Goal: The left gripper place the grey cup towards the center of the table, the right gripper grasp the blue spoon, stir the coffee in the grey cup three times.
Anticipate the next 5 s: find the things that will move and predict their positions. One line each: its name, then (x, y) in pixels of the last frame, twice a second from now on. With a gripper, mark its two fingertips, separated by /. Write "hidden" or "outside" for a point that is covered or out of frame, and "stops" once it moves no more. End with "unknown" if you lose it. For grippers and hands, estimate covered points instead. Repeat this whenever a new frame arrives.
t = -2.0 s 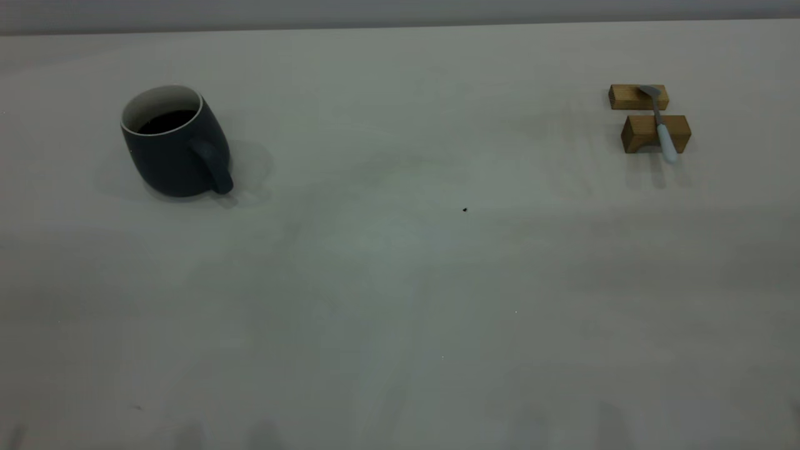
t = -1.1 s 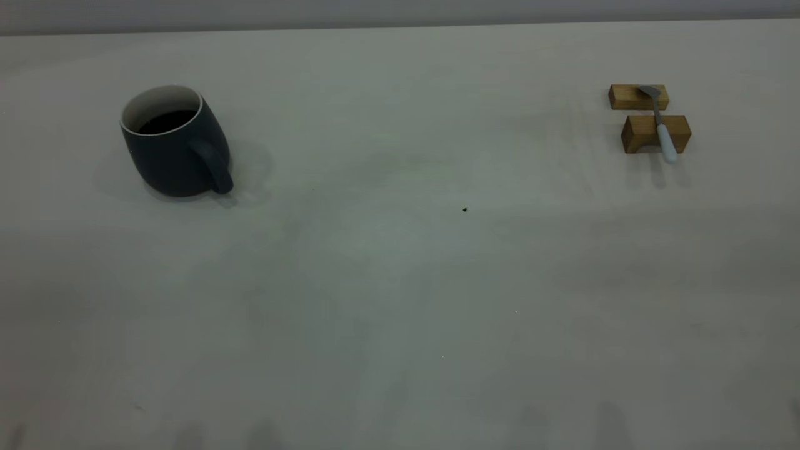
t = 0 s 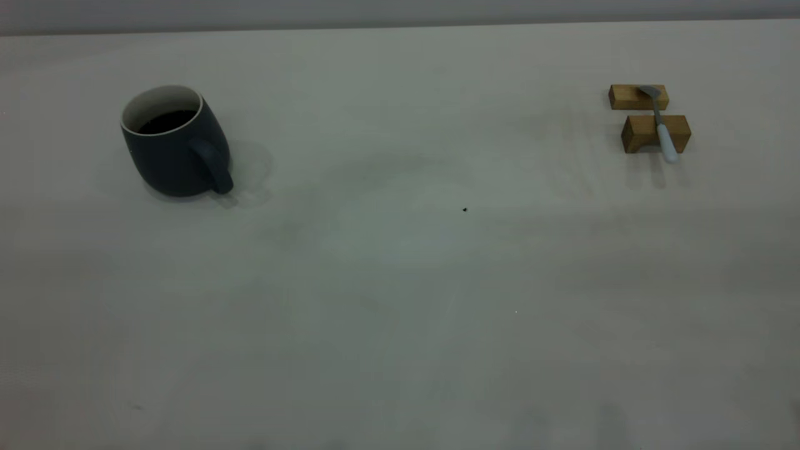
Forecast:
dark grey cup of coffee: (176, 141) (176, 141) (176, 141) (176, 141) (176, 141) (176, 141) (183, 140) (252, 138) (349, 139) (368, 138) (368, 138)
robot's left gripper: outside outside outside outside outside (71, 100)/(65, 147) (124, 108)/(121, 153) (202, 111)/(196, 157) (301, 105)/(298, 153) (271, 47)/(277, 98) outside

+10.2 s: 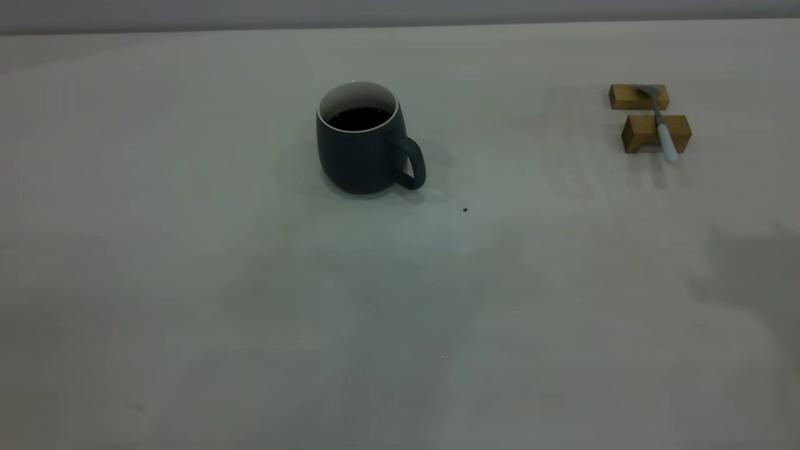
blue-handled spoon: (660, 124) (660, 124) (660, 124) (660, 124) (660, 124) (660, 124) (660, 124) (663, 124) (668, 101) (670, 66) hidden
robot's right gripper: outside outside (724, 15)/(788, 6) (682, 88)/(737, 80) (652, 121)/(702, 115) (639, 147)/(685, 141) (654, 161)/(701, 153) (651, 165)/(696, 156) (665, 157)/(677, 156) (655, 55)/(668, 57) outside

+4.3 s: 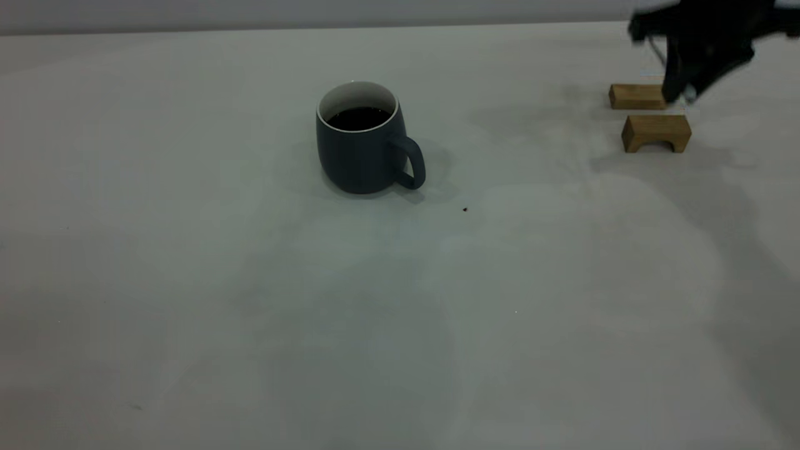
blue-handled spoon: (670, 66) hidden hidden hidden (362, 6) (336, 47) (362, 60) (366, 79) (359, 82) stops
robot's right gripper: (670, 100)/(682, 99) (593, 8)/(606, 15) outside outside outside outside outside/(336, 5) (347, 33)/(344, 41) (345, 45)/(342, 53) (331, 27)/(328, 35) (359, 31)/(356, 40)

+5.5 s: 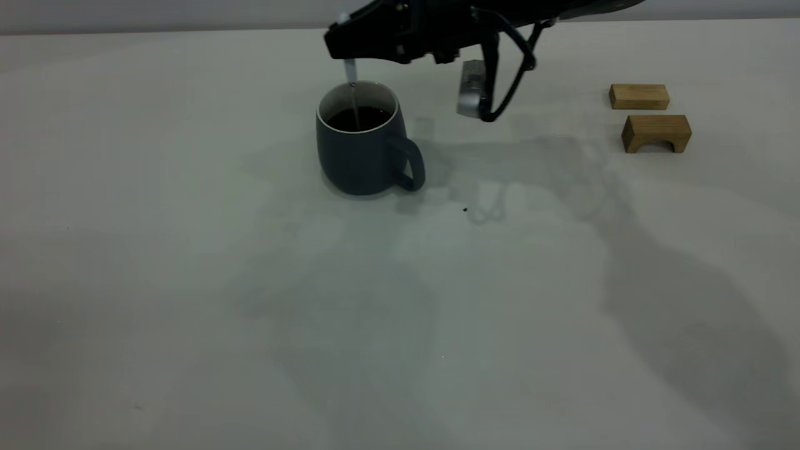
blue-handled spoon: (352, 85) (350, 84) (371, 86) (342, 78) (339, 80) (360, 89) (365, 85) (371, 81) (372, 80) (362, 91) (346, 107)
robot's right gripper: (339, 41)/(335, 47) (330, 35)/(328, 45) (356, 43)/(355, 53) (337, 44)/(334, 50) (320, 41)/(318, 51) (355, 59)/(355, 70) (350, 41)/(351, 52) (353, 39)/(354, 50) (353, 39)/(354, 50) (354, 44)/(357, 67) (358, 9)/(385, 68)

